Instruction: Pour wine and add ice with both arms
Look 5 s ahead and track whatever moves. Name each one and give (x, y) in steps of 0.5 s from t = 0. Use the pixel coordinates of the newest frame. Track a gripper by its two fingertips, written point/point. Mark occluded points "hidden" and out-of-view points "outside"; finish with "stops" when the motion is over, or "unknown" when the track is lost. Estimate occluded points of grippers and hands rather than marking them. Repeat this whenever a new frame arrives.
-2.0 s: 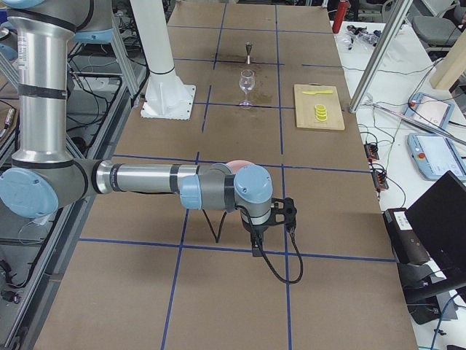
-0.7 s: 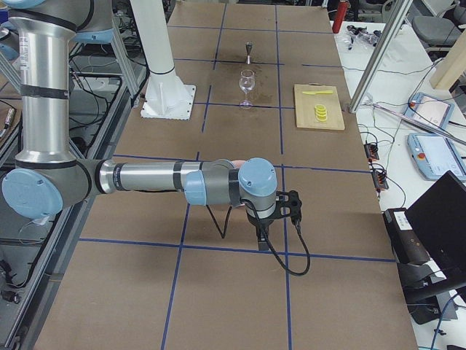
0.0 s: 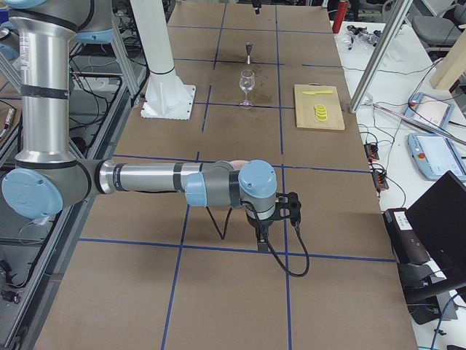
robot's left gripper: (258, 10)/(256, 15) (247, 16)/(246, 22) (238, 29)/(239, 34) (230, 38)/(231, 44) (231, 40)/(232, 48) (237, 47)/(238, 55) (240, 48)/(241, 56) (246, 50)/(248, 58) (249, 51)/(251, 58) stops
robot's right gripper: (261, 218)/(263, 245) (261, 217)/(263, 244) (262, 211)/(264, 237) (262, 208)/(265, 234) (263, 205)/(266, 231) (264, 201)/(267, 227) (267, 197)/(270, 223) (268, 196)/(271, 221) stops

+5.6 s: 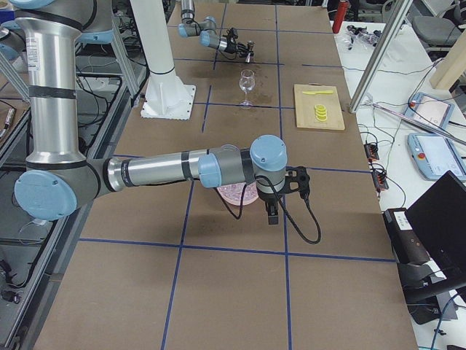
steel jigger: (249, 52) (252, 48) (256, 45) (259, 42) (259, 43) (259, 44) (258, 46) (255, 52) (253, 55) (250, 58) (249, 59)
robot's left gripper: (252, 54)/(252, 56) (255, 49)/(255, 51) (261, 44)/(261, 46) (263, 44)/(263, 46) (265, 44)/(265, 46) (265, 44)/(264, 46) (263, 50)/(262, 53) (260, 55)/(258, 59) (254, 60)/(253, 63) (253, 61)/(252, 65) (254, 64)/(252, 68)
robot's right gripper: (270, 193)/(273, 219) (269, 192)/(272, 218) (269, 189)/(271, 215) (269, 188)/(271, 214) (271, 186)/(273, 212) (272, 182)/(274, 207) (272, 172)/(272, 195) (267, 158)/(266, 179) (265, 156)/(264, 177) stops

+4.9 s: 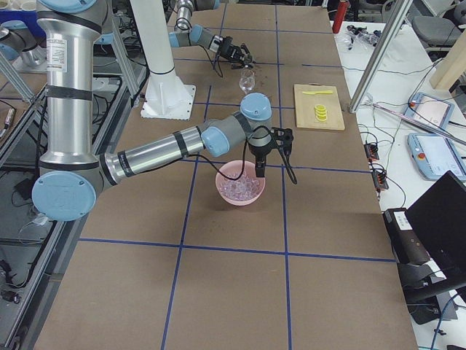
steel jigger: (248, 60) (250, 58) (252, 56) (254, 54) (255, 51) (255, 50) (254, 50) (253, 50) (254, 46) (255, 42) (256, 38)
robot's left gripper: (254, 64)/(252, 68) (255, 62)/(253, 66) (258, 58)/(256, 62) (260, 54)/(259, 58) (261, 51)/(260, 55) (261, 50)/(260, 54) (259, 53)/(258, 56) (258, 51)/(257, 55) (259, 42)/(258, 46) stops
robot's right gripper: (263, 154)/(262, 175) (263, 154)/(261, 175) (263, 154)/(261, 175) (263, 153)/(261, 174) (258, 157)/(257, 177) (255, 160)/(254, 180) (254, 161)/(253, 181) (254, 162)/(252, 182) (252, 164)/(252, 183) (247, 167)/(249, 185) (244, 174)/(246, 191)

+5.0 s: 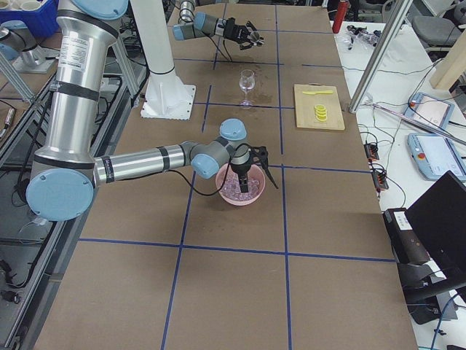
clear ice cube: (241, 192) (241, 192) (241, 191) (241, 188) (241, 185) (244, 177) (252, 162) (259, 146) (261, 122) (264, 98) (259, 87)
robot's right gripper: (244, 174)/(246, 191) (242, 179)/(243, 193) (240, 181)/(241, 192) (240, 183)/(241, 192) (240, 185)/(241, 189) (243, 173)/(244, 177) (252, 159)/(252, 164) (263, 141)/(263, 146) (271, 115)/(272, 119) (266, 95)/(266, 99) (260, 83)/(260, 87)

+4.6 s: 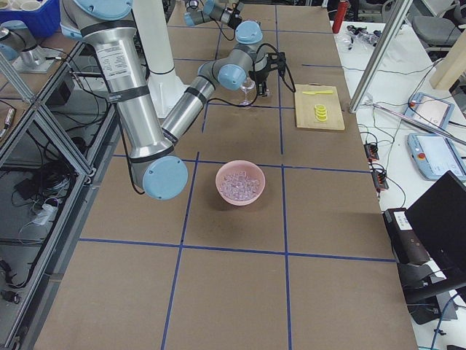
clear ice cube: (264, 95) (259, 85) (257, 77) (256, 69) (255, 65) (254, 64) (252, 63) (250, 63) (248, 63) stops
robot's left gripper: (258, 36)/(257, 38) (258, 38)/(257, 39) (257, 42)/(257, 43) (252, 45)/(252, 46) (249, 48)/(249, 50) (249, 51)/(249, 53) (249, 51)/(249, 53) (249, 51)/(249, 53) (249, 50)/(248, 55) (247, 48)/(246, 56) (245, 48)/(243, 55)
robot's right gripper: (265, 92)/(265, 96) (259, 82)/(259, 86) (258, 70)/(258, 74) (257, 64)/(257, 68) (256, 61)/(256, 65) (255, 60)/(255, 64) (254, 59)/(254, 63) (253, 59)/(253, 63) (250, 59)/(250, 63) stops

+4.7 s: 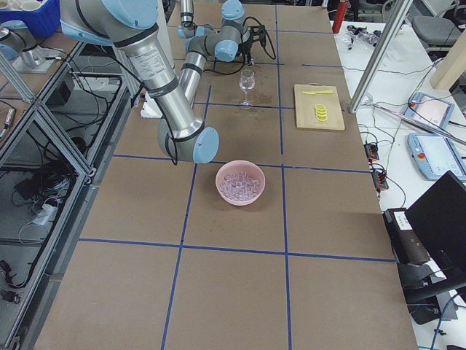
clear ice cube: (247, 64) (246, 64) (245, 65) (245, 67) (247, 69) (247, 71) (247, 76) (247, 82) (247, 86) stops
robot's left gripper: (247, 48)/(245, 56) (244, 48)/(242, 56) (240, 45)/(237, 53) (235, 41)/(231, 48) (230, 39)/(226, 46) (227, 36)/(223, 43) (226, 35)/(222, 42) (226, 34)/(222, 41) (228, 30)/(223, 37) (238, 19)/(232, 27) (255, 9)/(247, 17)
robot's right gripper: (249, 61)/(250, 65) (249, 60)/(249, 64) (248, 62)/(248, 65) (248, 64)/(248, 68) (249, 66)/(249, 70) (250, 68)/(250, 72) (247, 69)/(247, 72) (248, 66)/(248, 73) (249, 56)/(250, 71) (255, 57)/(255, 72) (268, 83)/(270, 97)

